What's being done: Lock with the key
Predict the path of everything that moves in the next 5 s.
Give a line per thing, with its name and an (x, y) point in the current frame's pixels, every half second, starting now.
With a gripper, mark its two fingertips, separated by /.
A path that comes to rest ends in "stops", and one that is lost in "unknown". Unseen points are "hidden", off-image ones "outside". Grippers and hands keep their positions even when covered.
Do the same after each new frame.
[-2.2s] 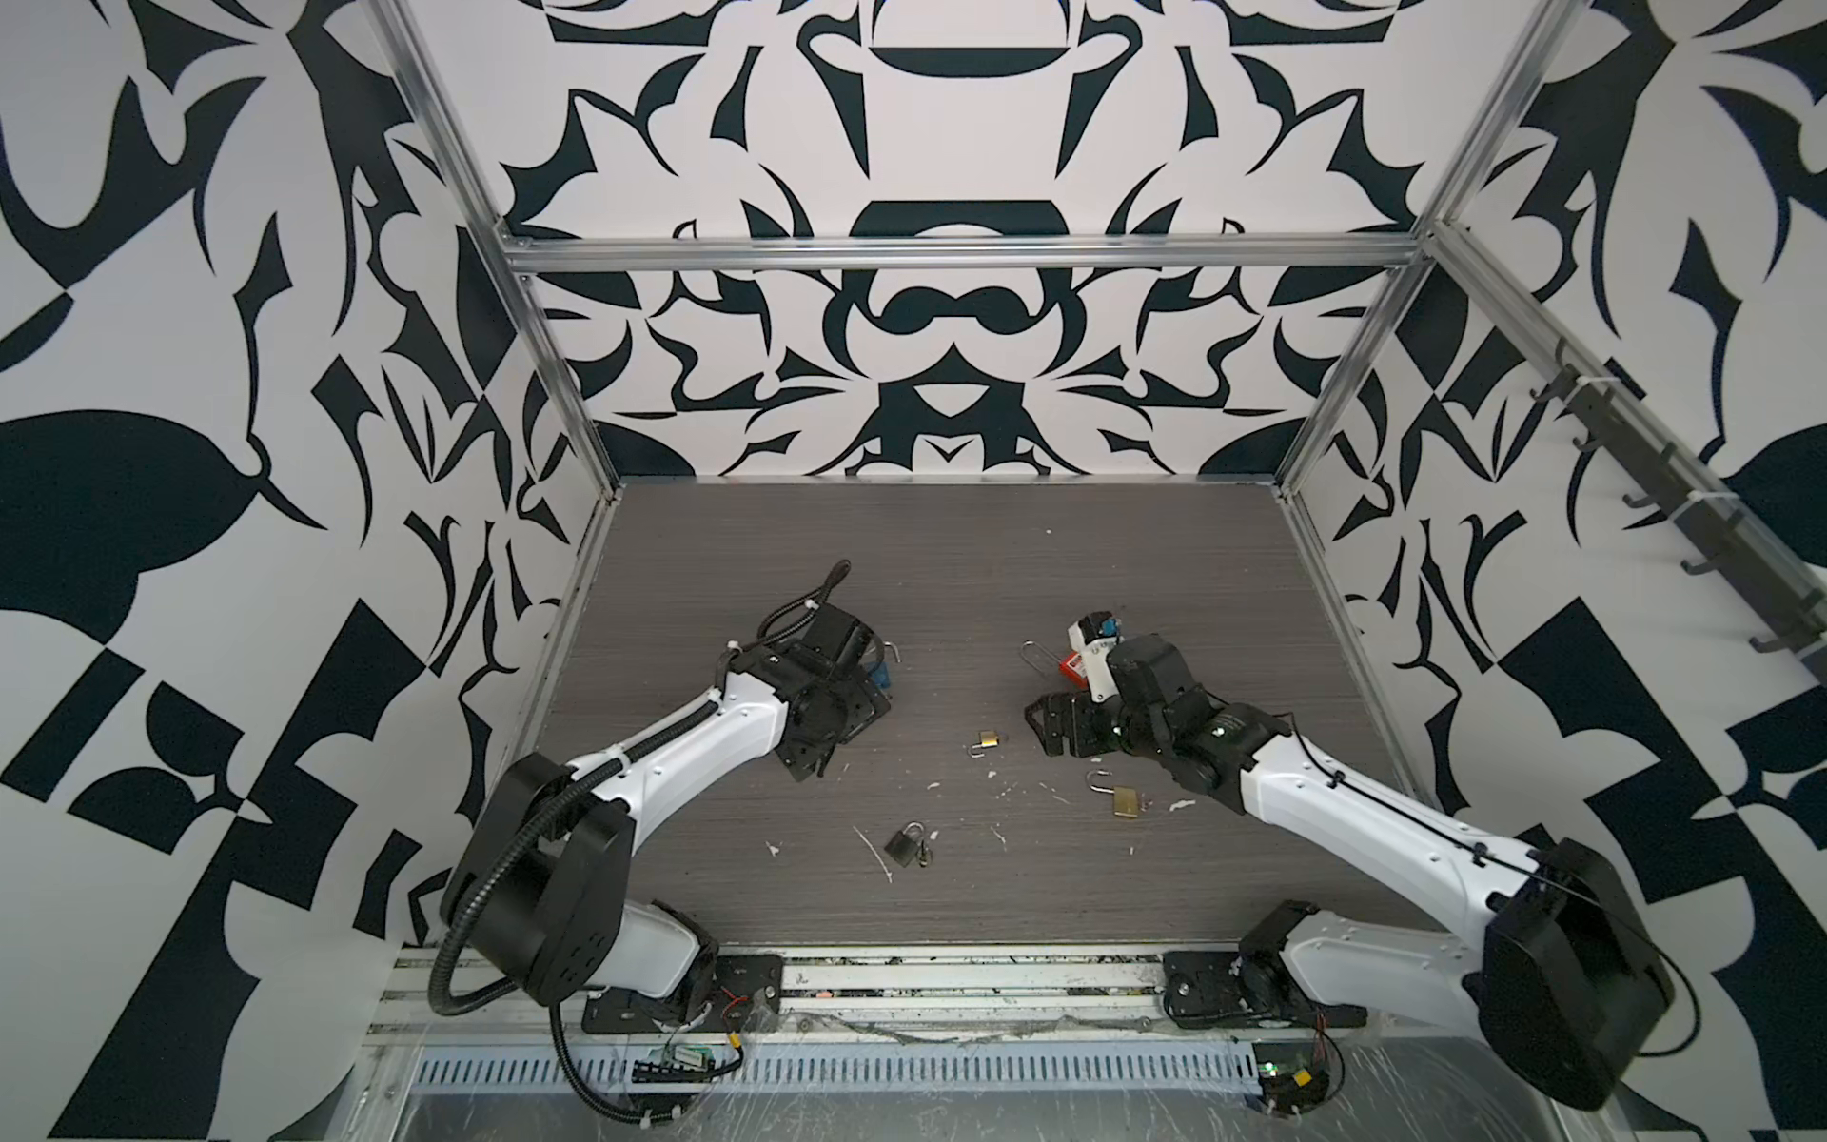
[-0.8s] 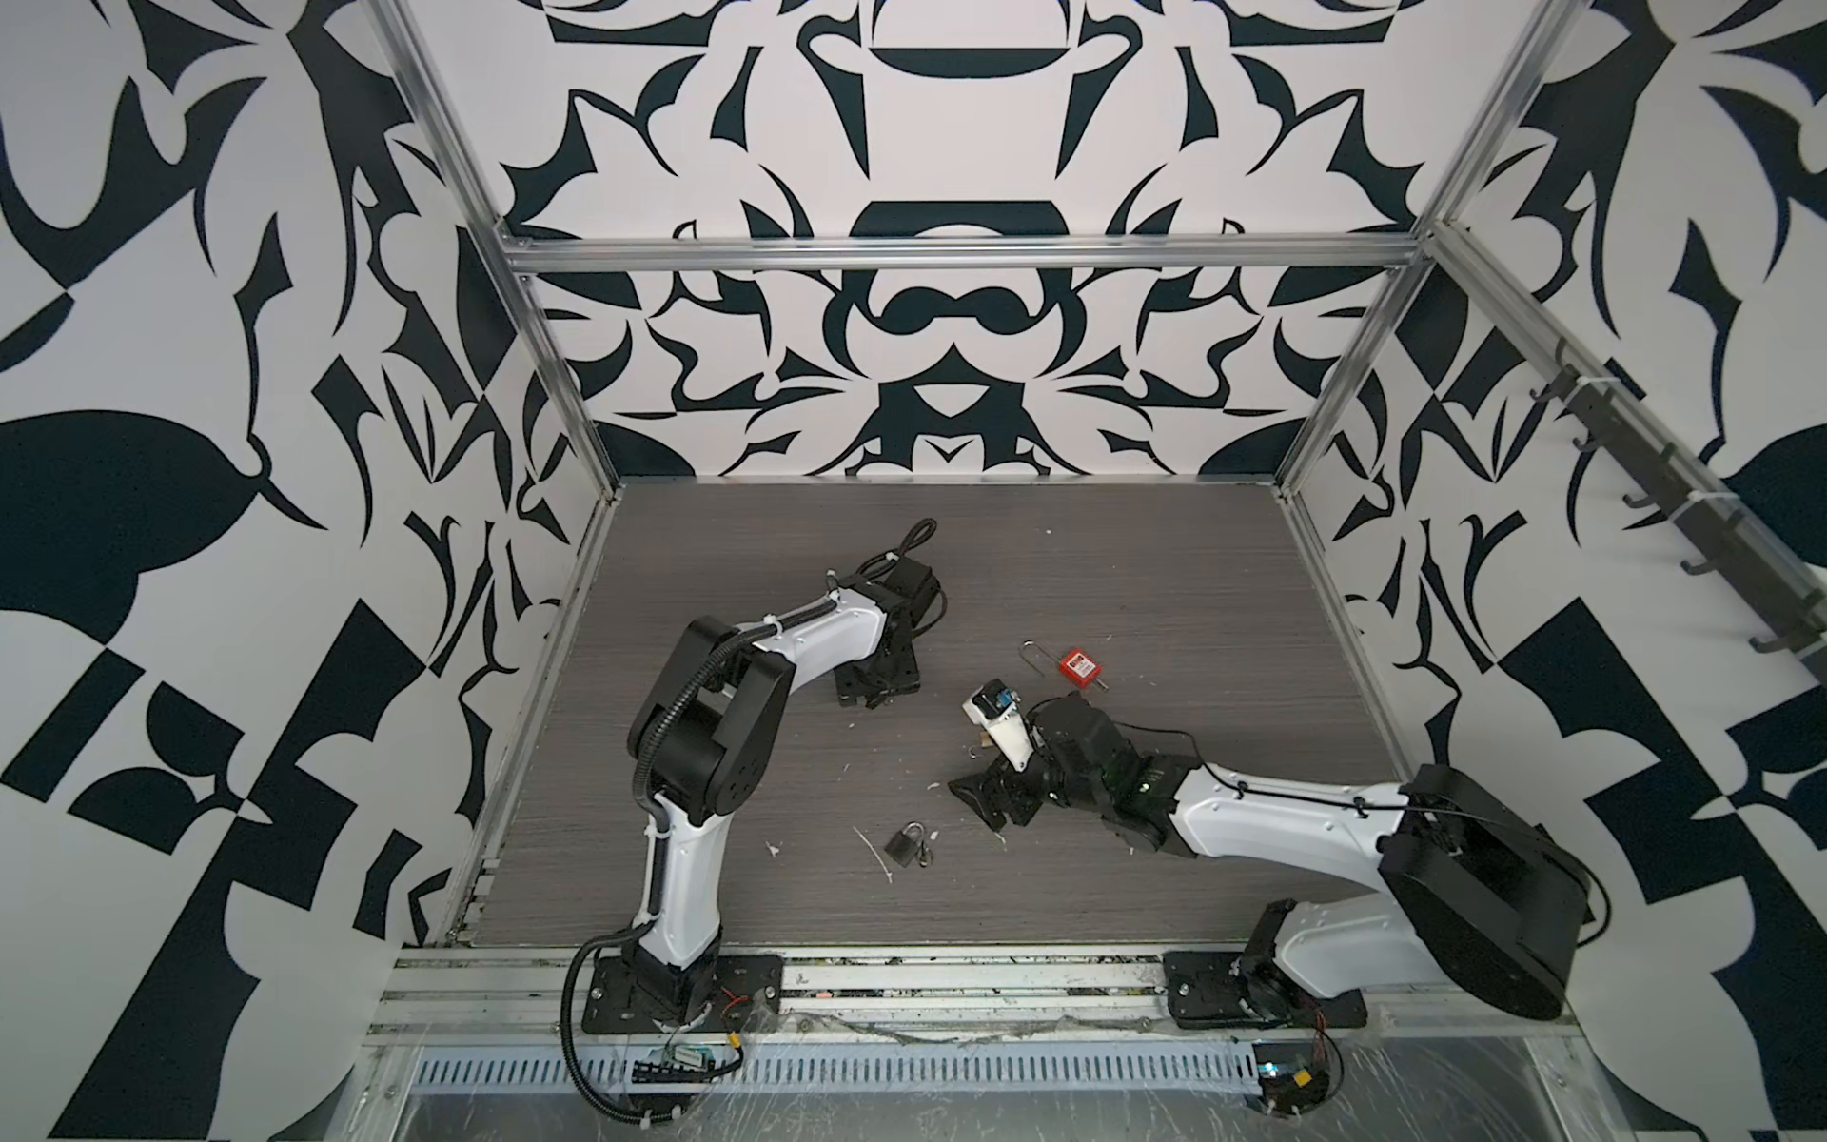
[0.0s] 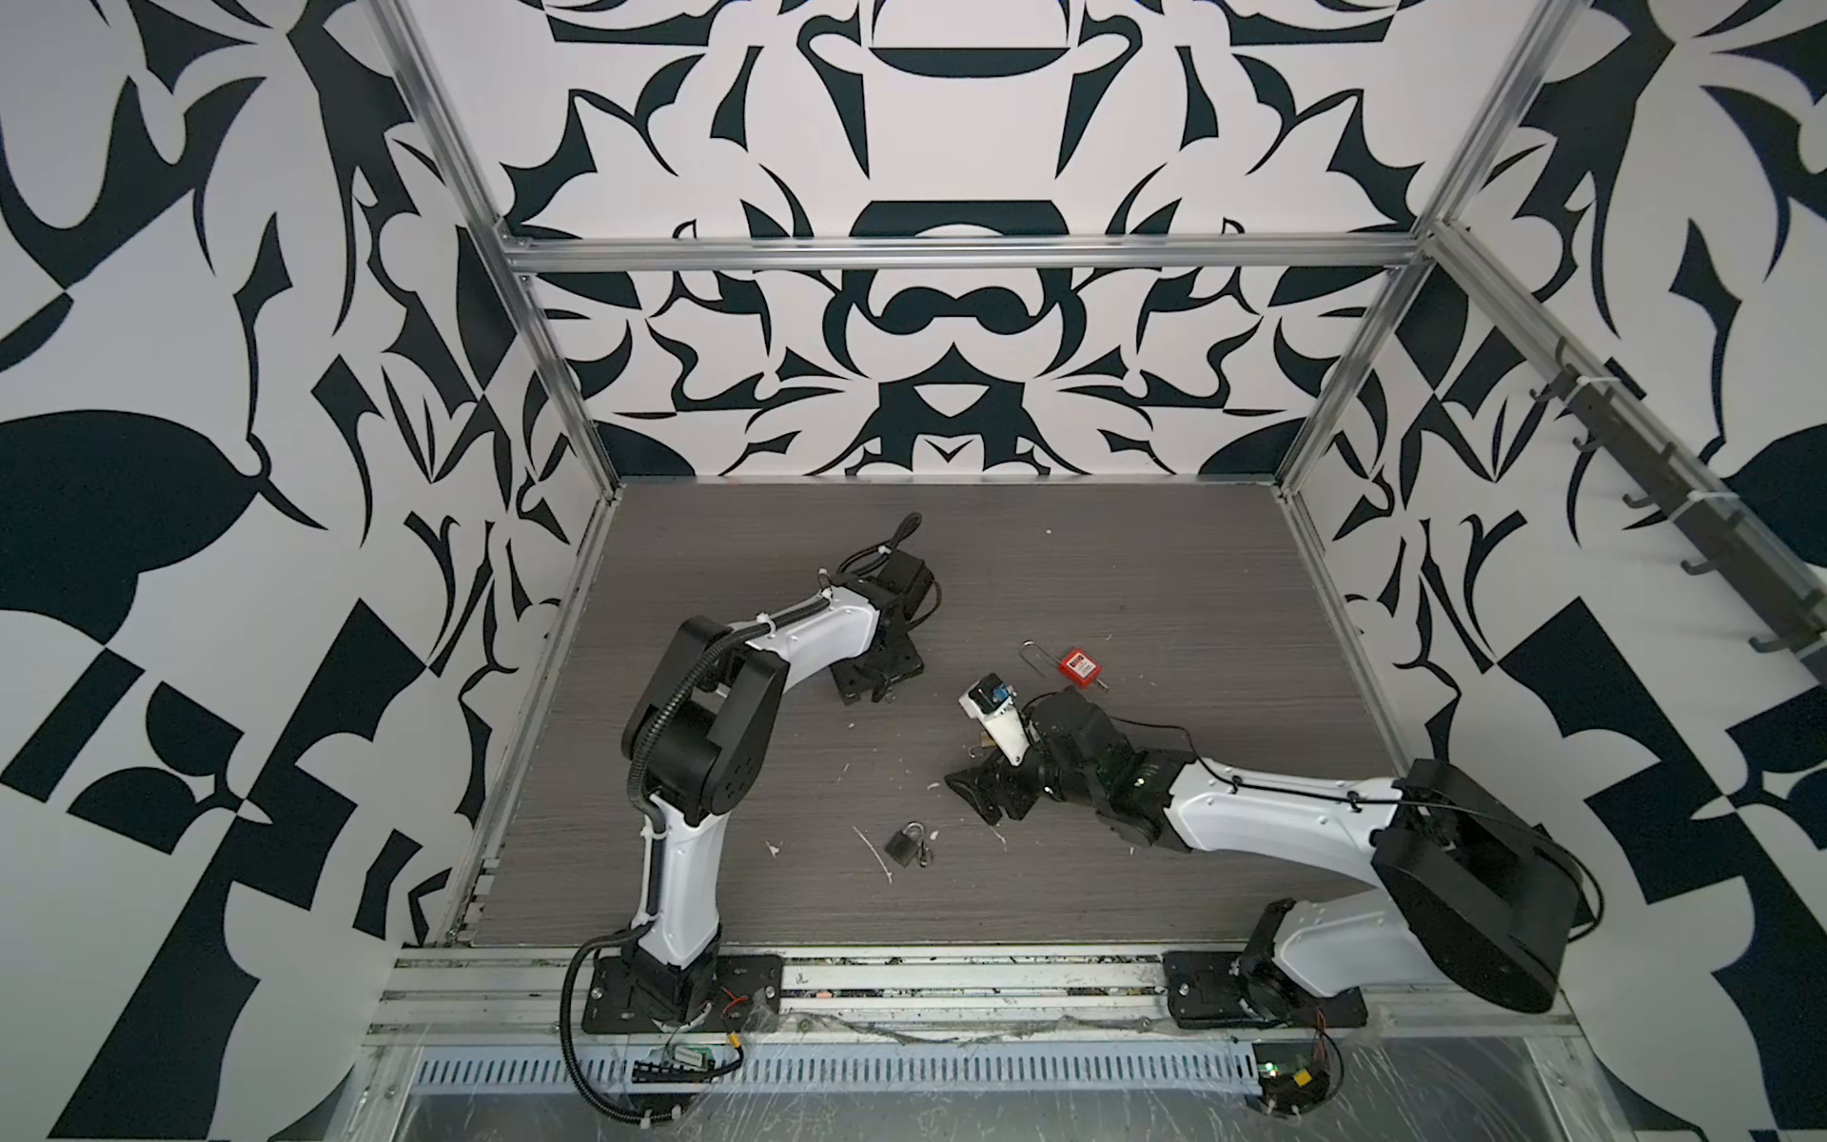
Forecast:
blue padlock: hidden hidden hidden hidden (953, 615) (963, 635) (963, 640) (959, 652) (956, 662) stops
robot's left gripper: (856, 690)/(899, 672) (860, 682)/(888, 668) (866, 686)/(889, 679) (902, 609)/(924, 616) (943, 617)/(953, 638) (951, 629)/(957, 651) (953, 637)/(958, 659) (953, 641)/(958, 665) (952, 656)/(957, 682) stops
robot's right gripper: (948, 780)/(988, 734) (950, 779)/(990, 734) (968, 688)/(1025, 657) (1057, 600)/(1112, 610) (1007, 676)/(1039, 665) (980, 677)/(1009, 660) (981, 642)/(1007, 632) (1007, 629)/(1036, 626) (998, 637)/(1018, 645) (979, 656)/(993, 664) (978, 661)/(980, 662)

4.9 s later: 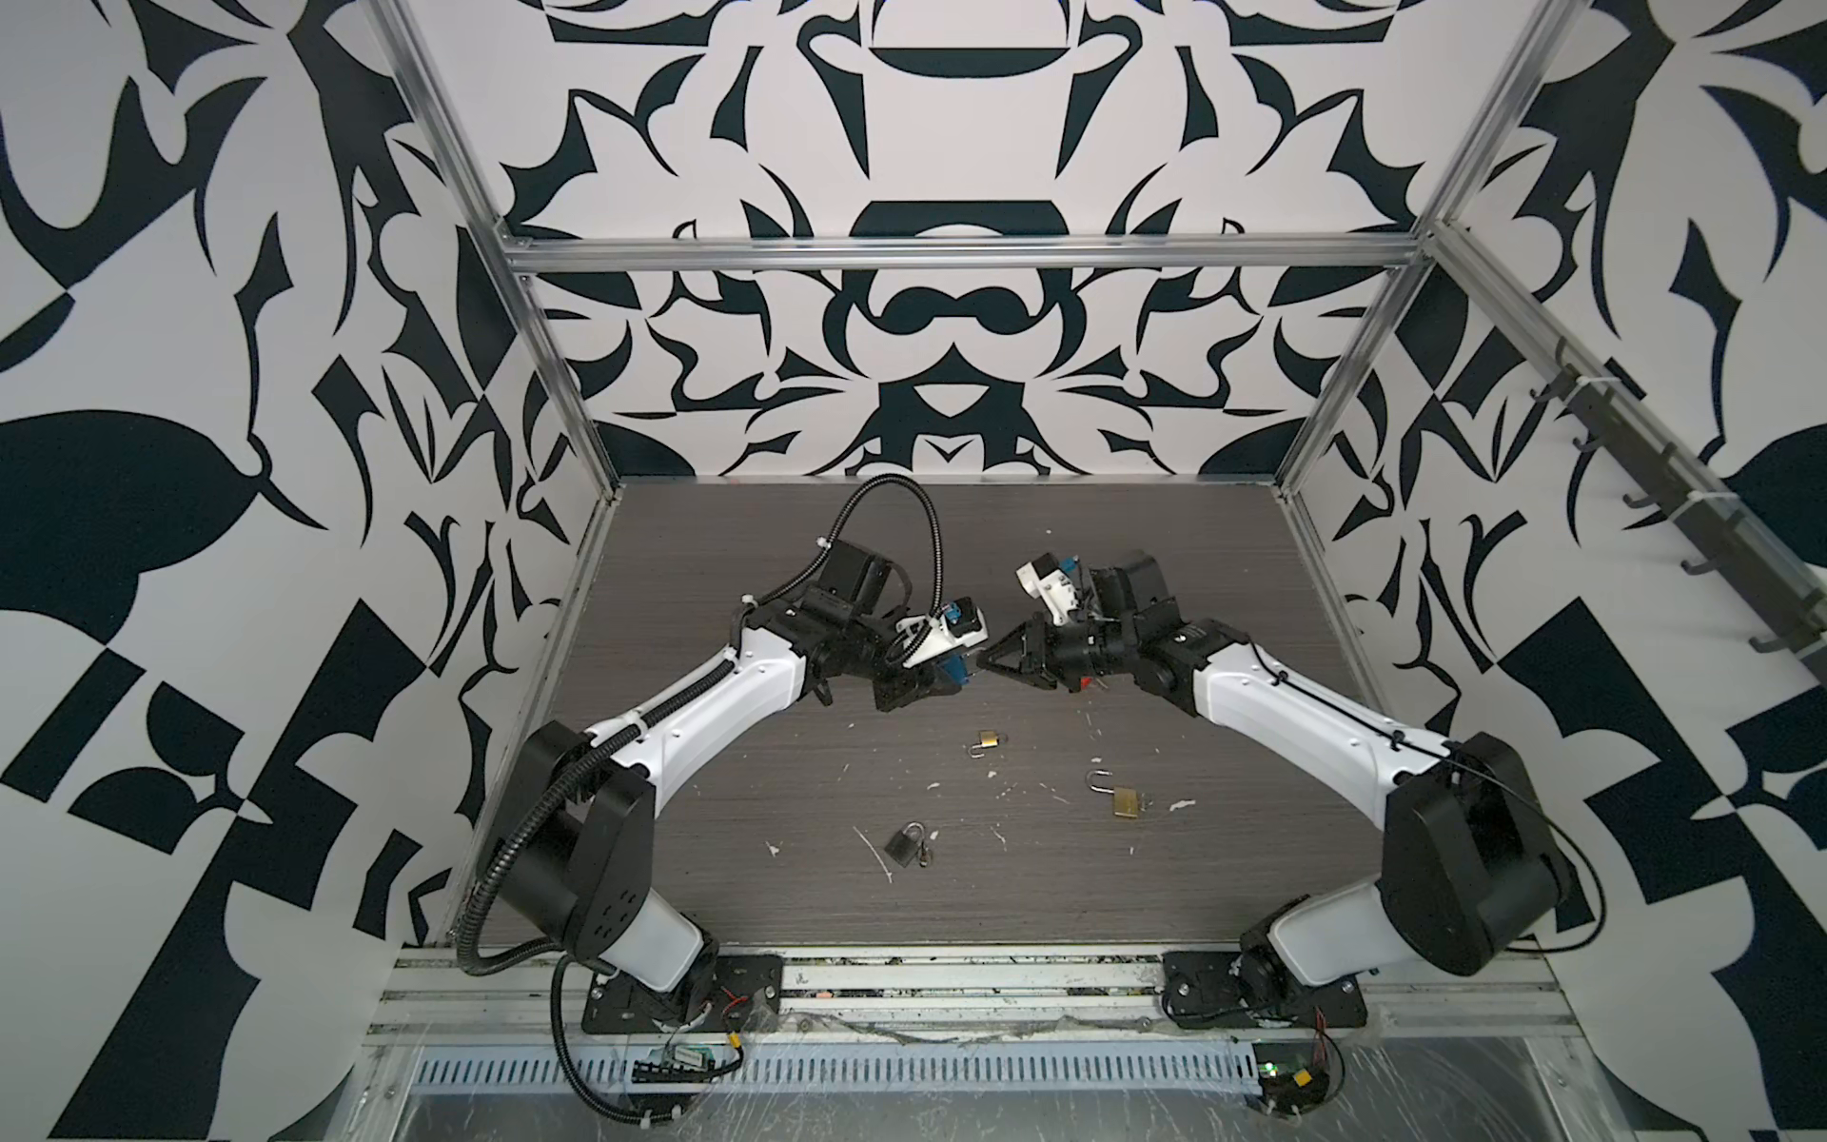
blue padlock: (959, 668) (959, 674) (956, 678) (946, 676) (938, 664) (934, 648) (933, 638) (931, 662) (928, 640) (913, 611) (916, 629)
robot's left gripper: (953, 662)/(958, 688) (953, 668)/(959, 694) (952, 672)/(960, 698) (943, 672)/(953, 696) (932, 652)/(945, 673) (932, 642)/(946, 662) (932, 630)/(947, 648) (925, 658)/(939, 678) (921, 638)/(939, 653) (909, 622)/(926, 611) (911, 640)/(927, 624)
robot's right gripper: (978, 661)/(981, 662) (977, 669)/(980, 670) (973, 674)/(975, 675) (961, 675)/(963, 676) (948, 656)/(950, 656) (943, 647)/(946, 647) (938, 636)/(940, 636) (939, 656)/(946, 657) (995, 595)/(1015, 593) (988, 664)/(1003, 656) (948, 646)/(958, 644)

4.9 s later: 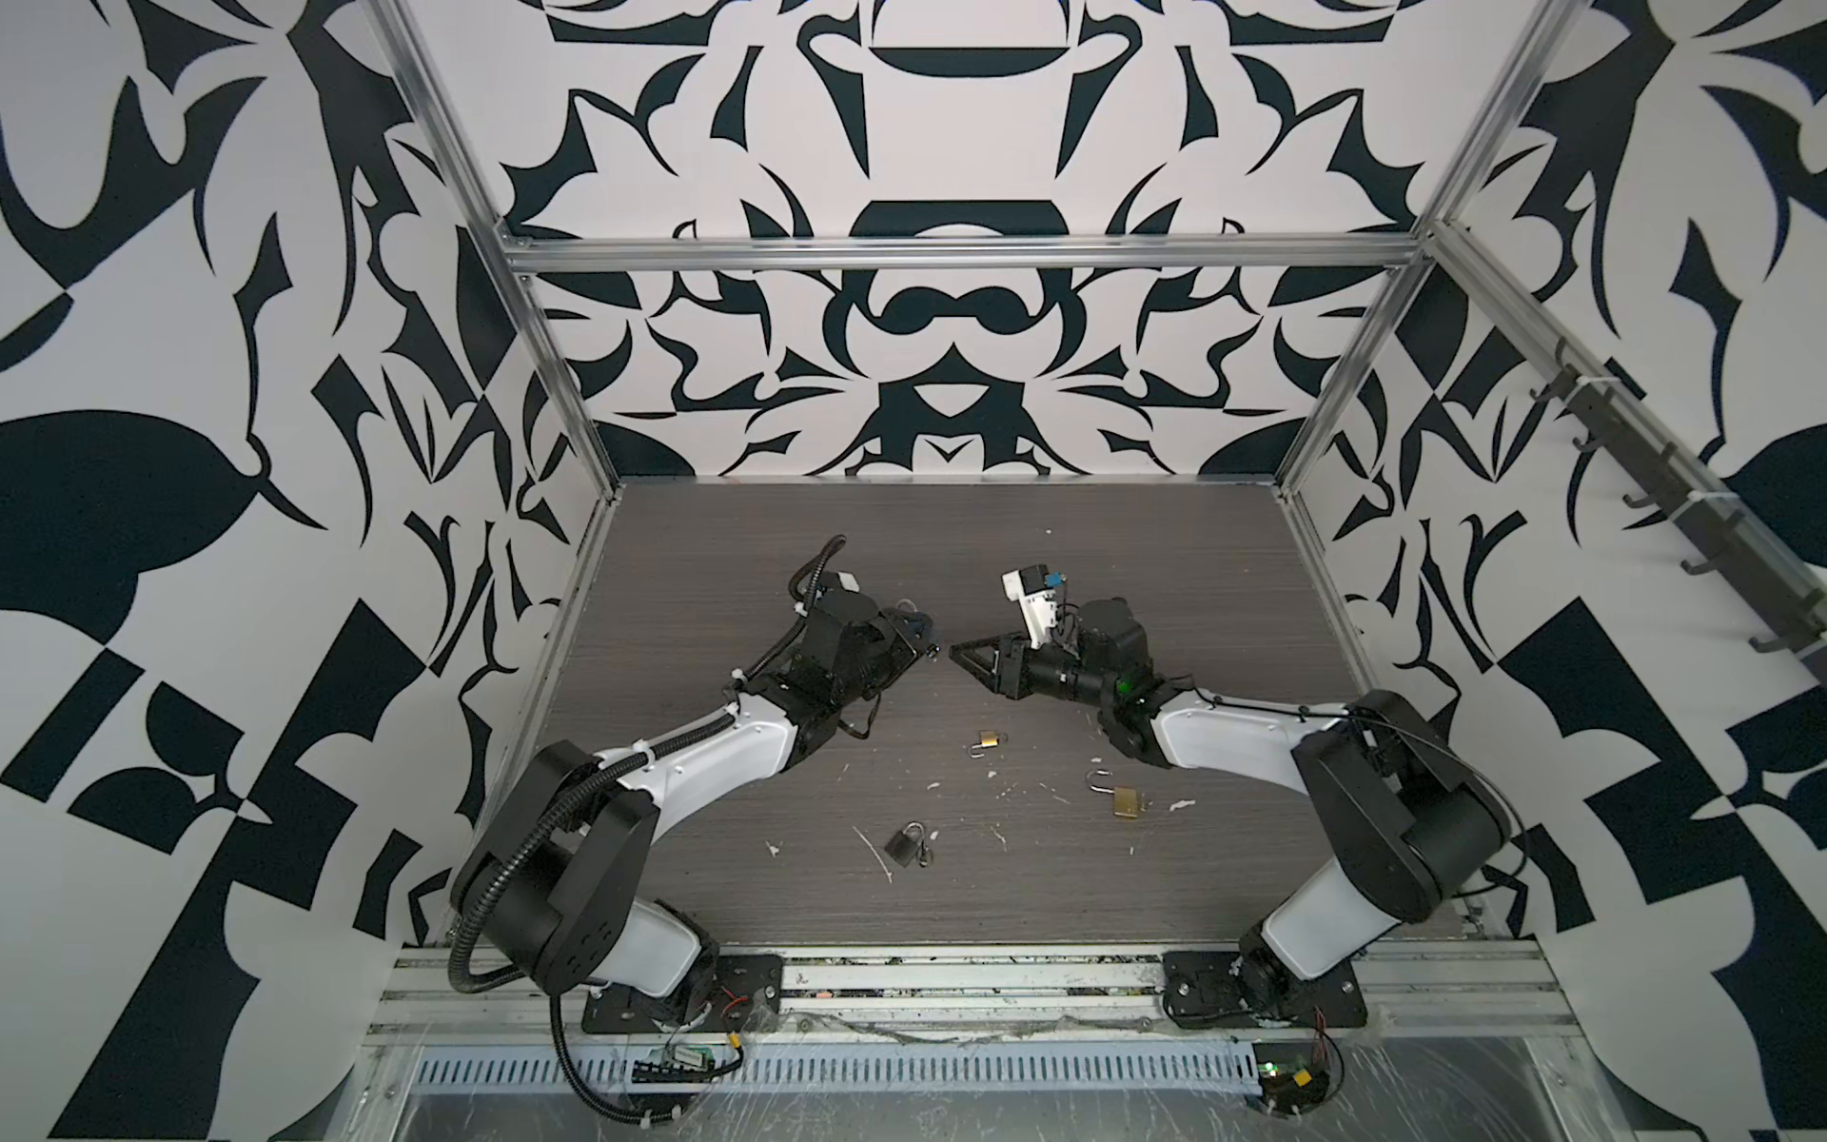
robot's left gripper: (912, 637)/(928, 622) (912, 643)/(927, 627) (913, 644)/(928, 628) (913, 645)/(928, 629) (913, 646)/(928, 629) (913, 648)/(929, 631) (910, 645)/(925, 628) (868, 605)/(884, 587) (953, 651)/(977, 650) (933, 678)/(956, 686) (929, 675)/(952, 684)
robot's right gripper: (952, 650)/(963, 647) (936, 643)/(943, 642) (929, 646)/(936, 645) (945, 628)/(954, 627) (932, 654)/(939, 653) (934, 657)/(935, 657) (935, 659)/(935, 659) (972, 703)/(973, 703) (1055, 665)/(1057, 665) stops

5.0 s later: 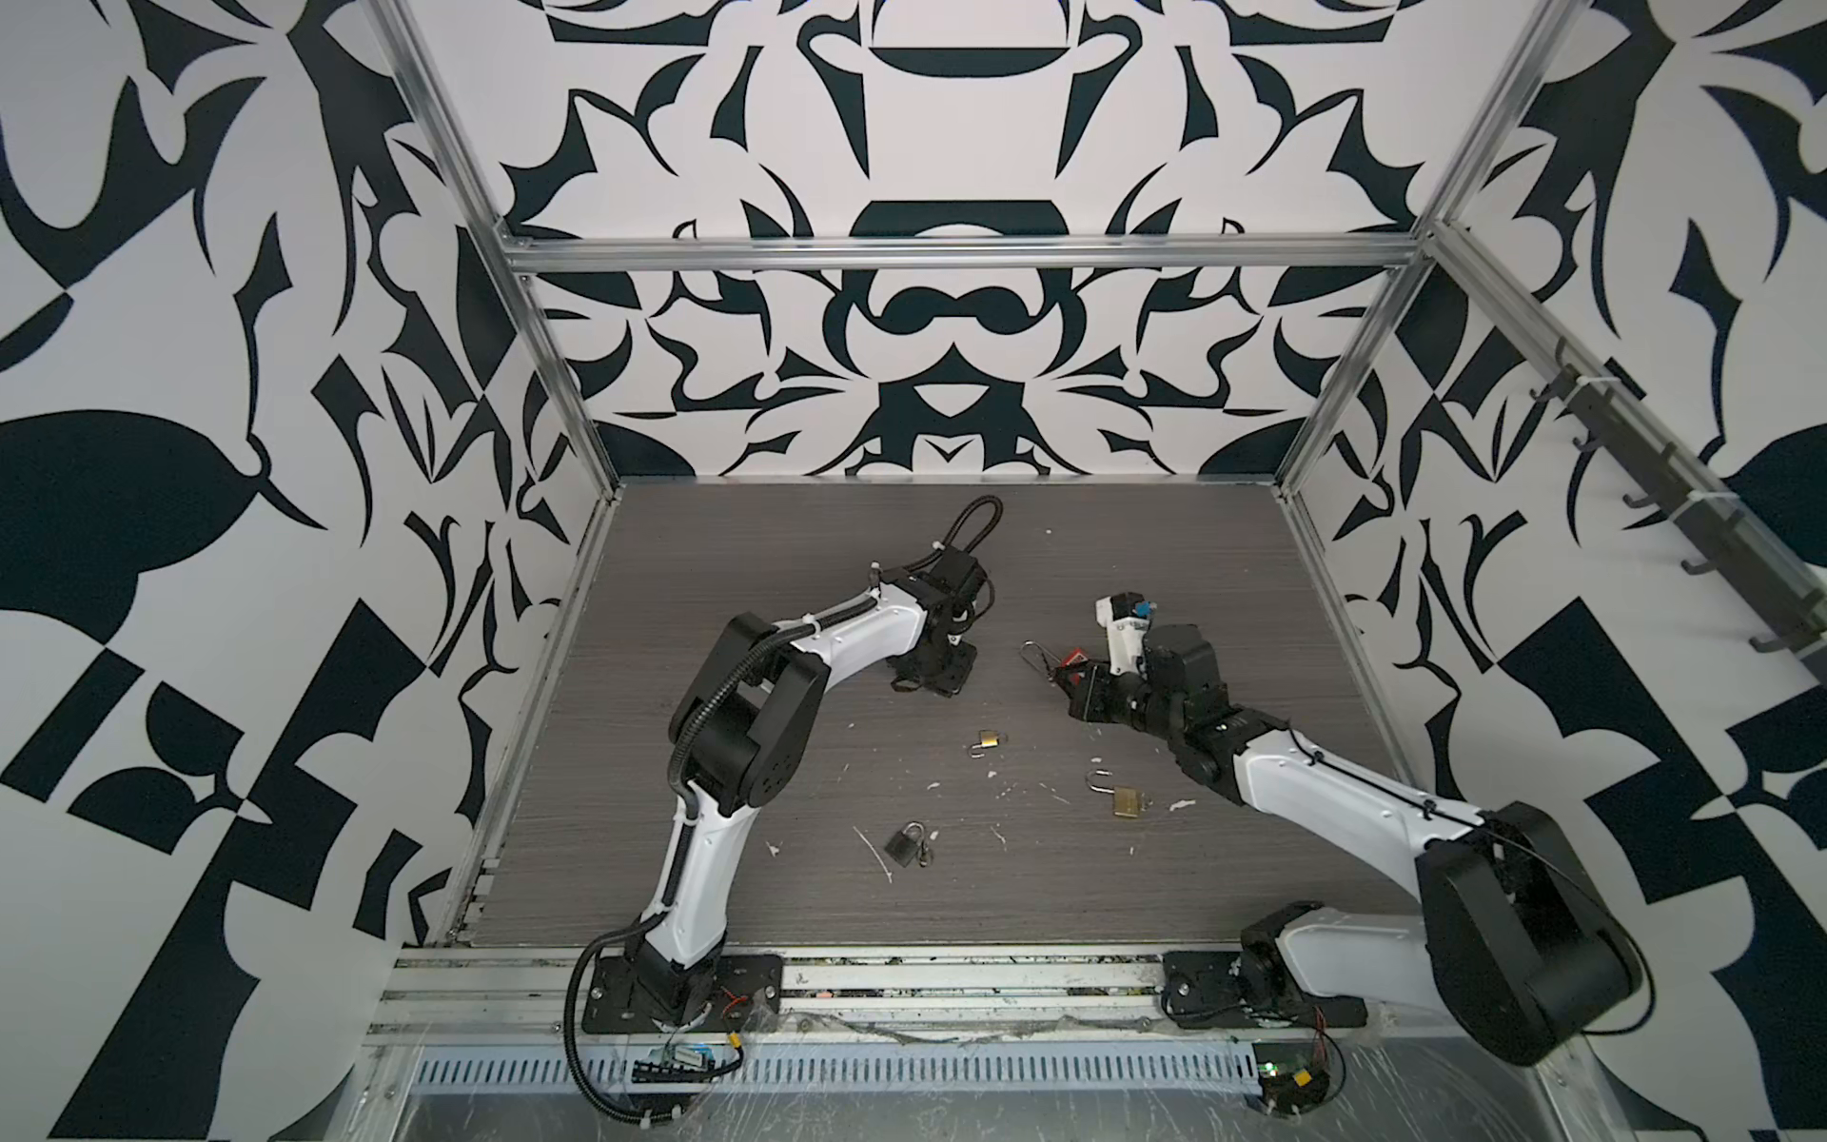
robot's left gripper: (929, 675)/(952, 684) (920, 654)/(954, 666) (795, 570)/(870, 573) (769, 602)/(844, 594) (782, 600)/(855, 594) (782, 598)/(856, 594) (767, 618)/(837, 596) (852, 706)/(907, 659) (947, 755)/(980, 712) (975, 758)/(994, 722) (966, 770)/(986, 736)
robot's right gripper: (1056, 673)/(1056, 673) (1056, 677)/(1057, 677) (1015, 679)/(1016, 680) (984, 677)/(985, 677) (968, 682)/(969, 683) (962, 682)/(971, 684) (968, 643)/(1003, 643) (1050, 694)/(1099, 678) (1075, 670)/(1128, 660) stops

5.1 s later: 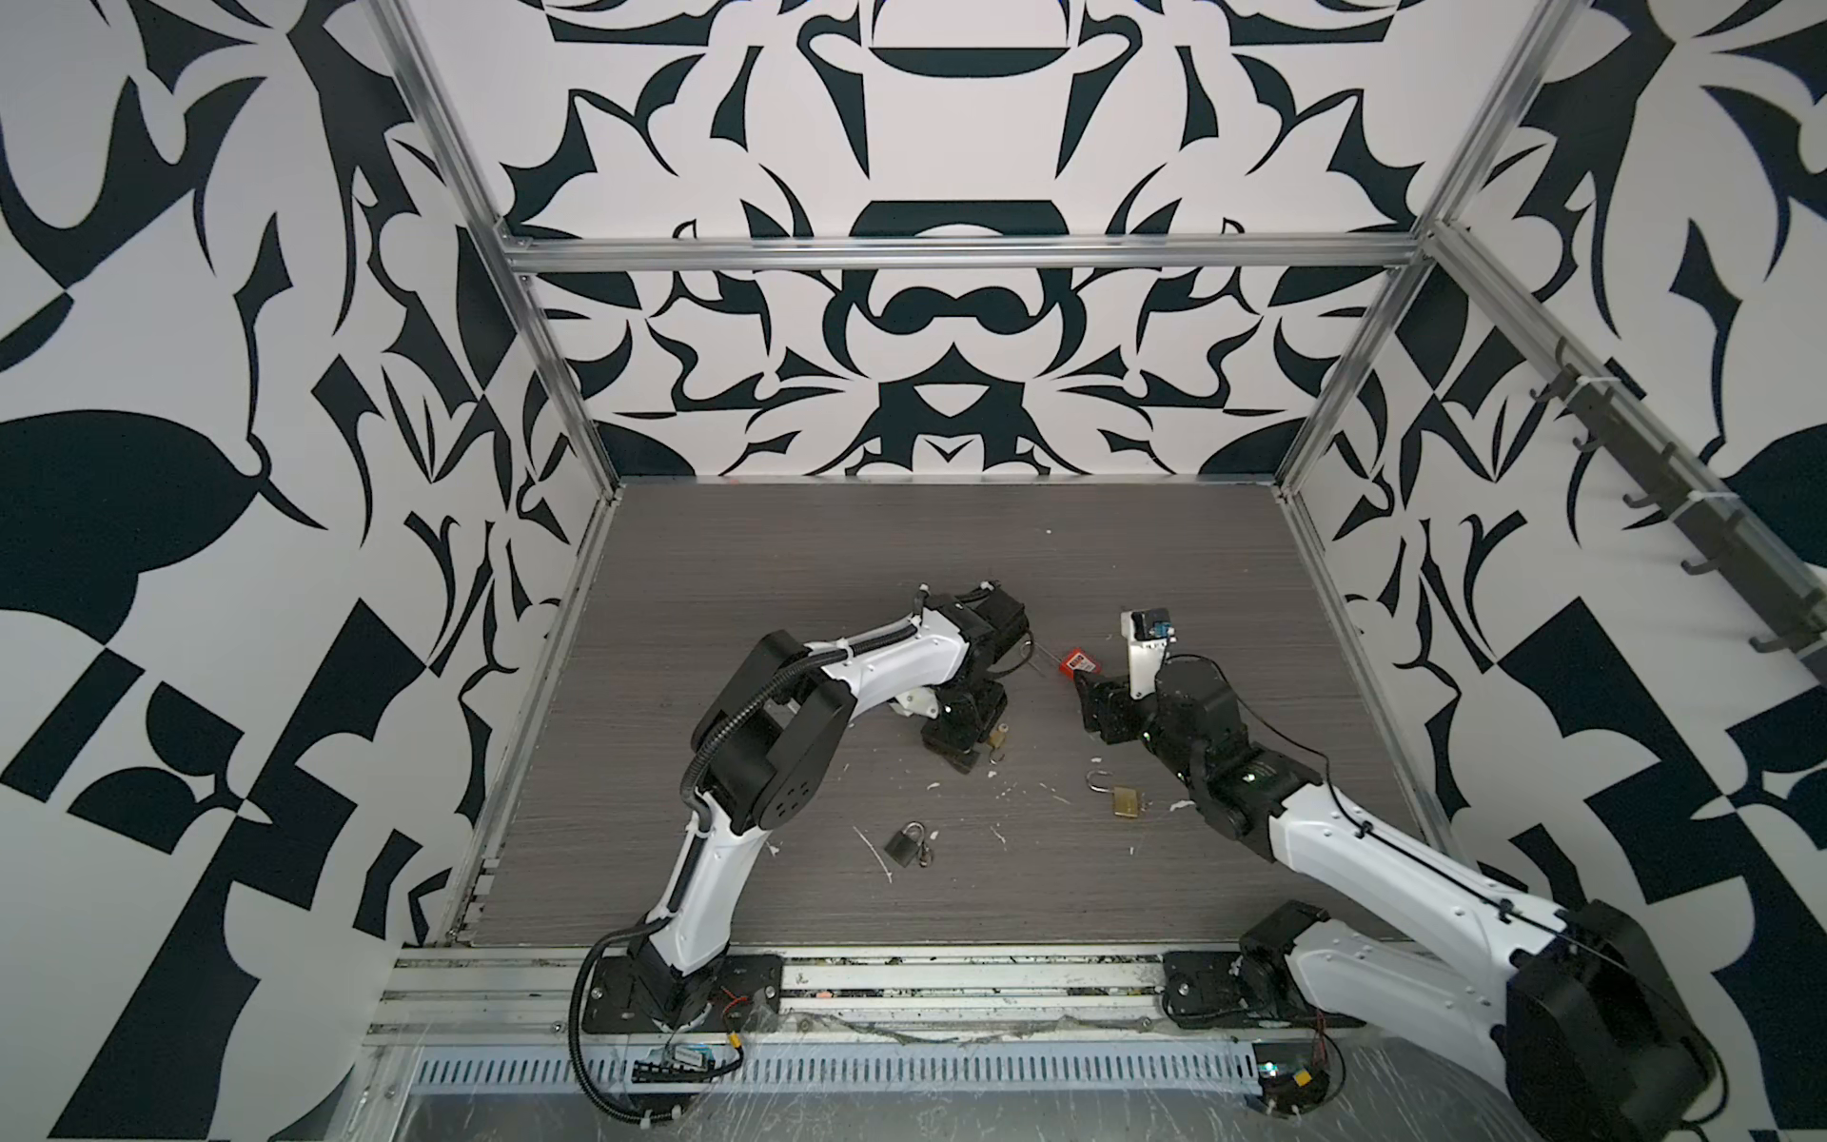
robot's left gripper: (964, 772)/(984, 737) (965, 773)/(986, 740) (981, 785)/(1000, 760) (1001, 779)/(1018, 755) (1011, 754)/(1035, 729) (975, 689)/(1015, 693) (999, 698)/(1028, 723) (1005, 715)/(1030, 739) stops
robot's right gripper: (1076, 673)/(1129, 665) (1077, 673)/(1129, 666) (1077, 675)/(1129, 669) (1080, 673)/(1132, 668) (1086, 672)/(1138, 668) (1106, 660)/(1164, 662) (1077, 708)/(1146, 707) (1077, 740)/(1143, 739) stops

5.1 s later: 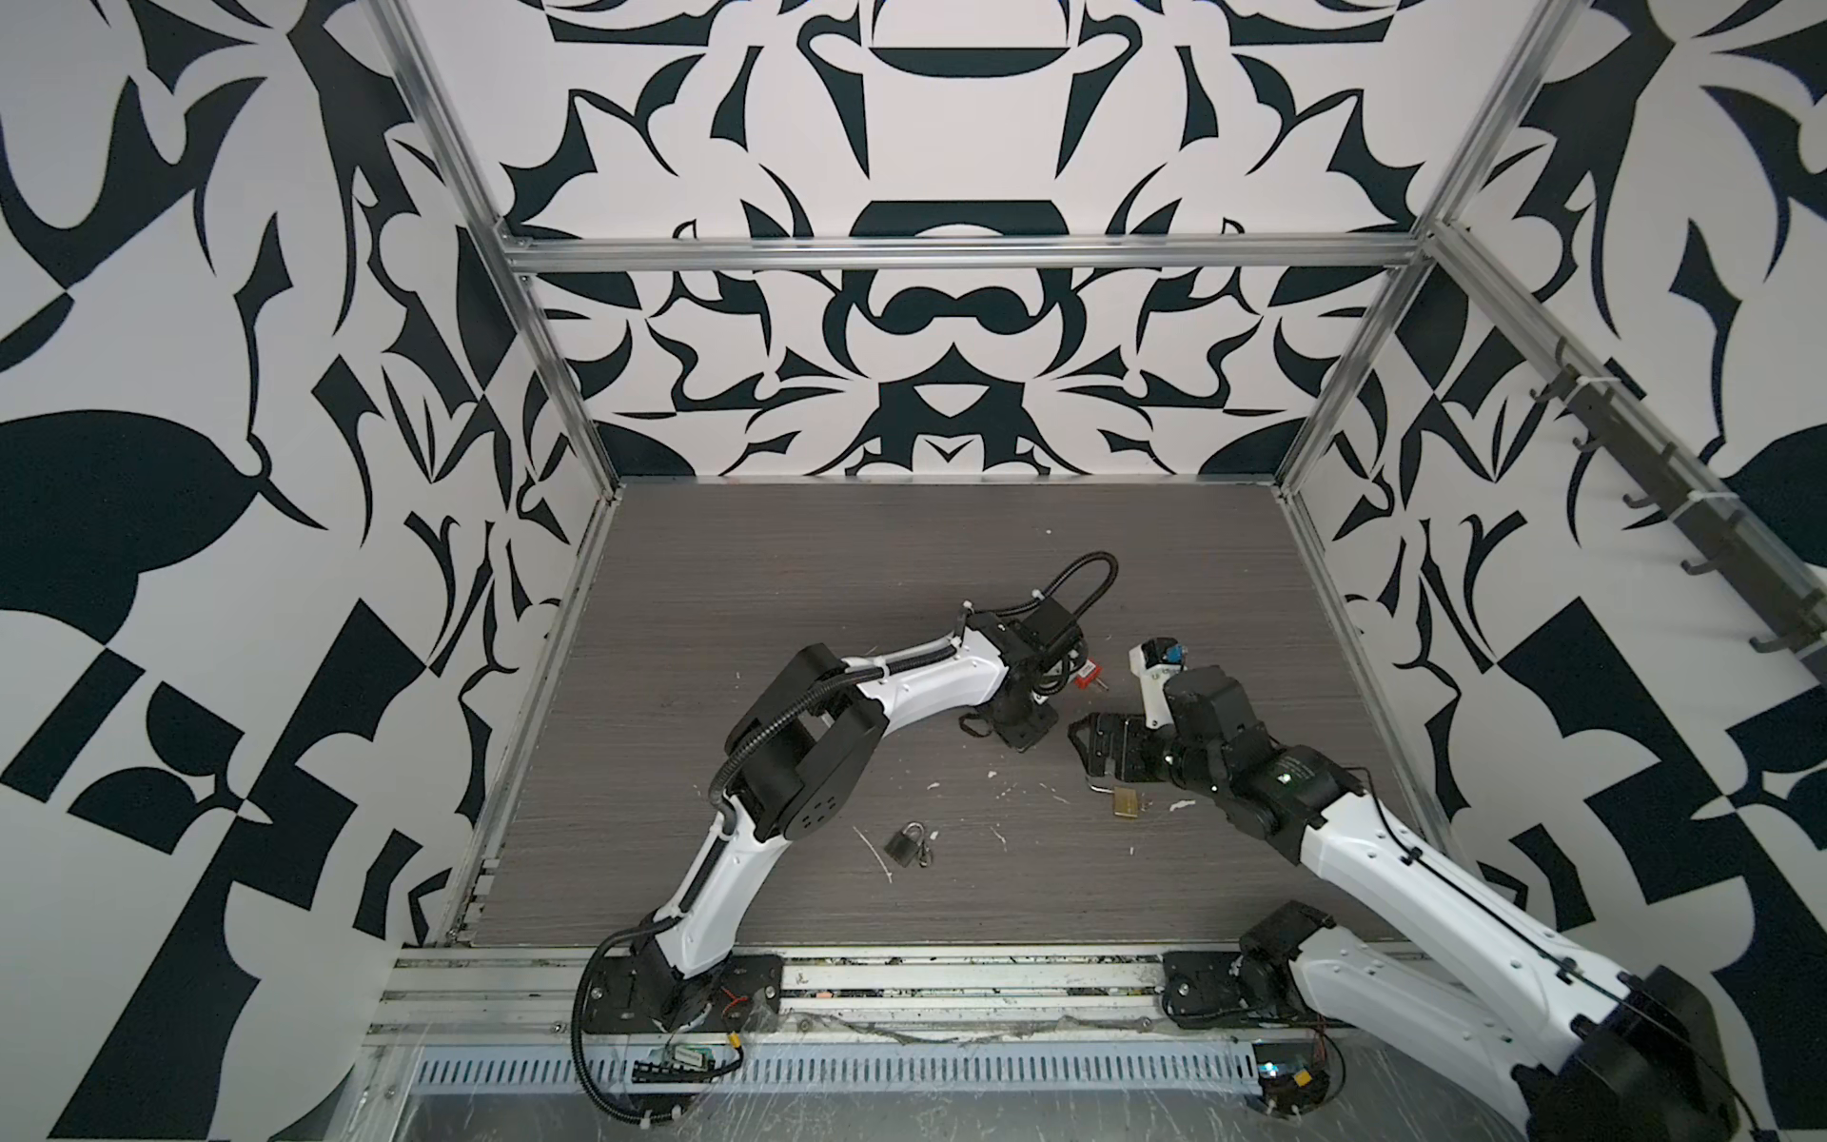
robot's left gripper: (1016, 725)/(1025, 735) (1006, 711)/(1013, 722) (992, 743)/(994, 758) (1016, 740)/(1017, 755) stops
robot's right gripper: (1071, 730)/(1137, 732) (1082, 656)/(1150, 663) (1095, 632)/(1153, 650) (1032, 698)/(1070, 708) (1033, 720)/(1061, 725) (1046, 723)/(1067, 726) (1042, 717)/(1054, 718) (1033, 732)/(1043, 733) (1031, 733)/(1032, 733) stops

